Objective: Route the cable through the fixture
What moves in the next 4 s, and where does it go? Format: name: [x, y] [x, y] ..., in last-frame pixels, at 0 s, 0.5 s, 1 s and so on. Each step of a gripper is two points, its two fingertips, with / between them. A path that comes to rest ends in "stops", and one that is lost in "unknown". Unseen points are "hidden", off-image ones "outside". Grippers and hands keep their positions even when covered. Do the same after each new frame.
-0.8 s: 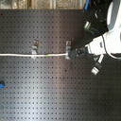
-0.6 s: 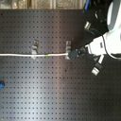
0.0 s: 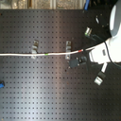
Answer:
robot gripper: [84, 49]/[85, 51] [82, 49]/[82, 51] [82, 48]/[83, 50] [83, 47]/[83, 49] [82, 47]/[83, 49] [82, 47]/[83, 49] [86, 45]/[86, 47] [86, 44]/[86, 46] [82, 46]/[82, 47]

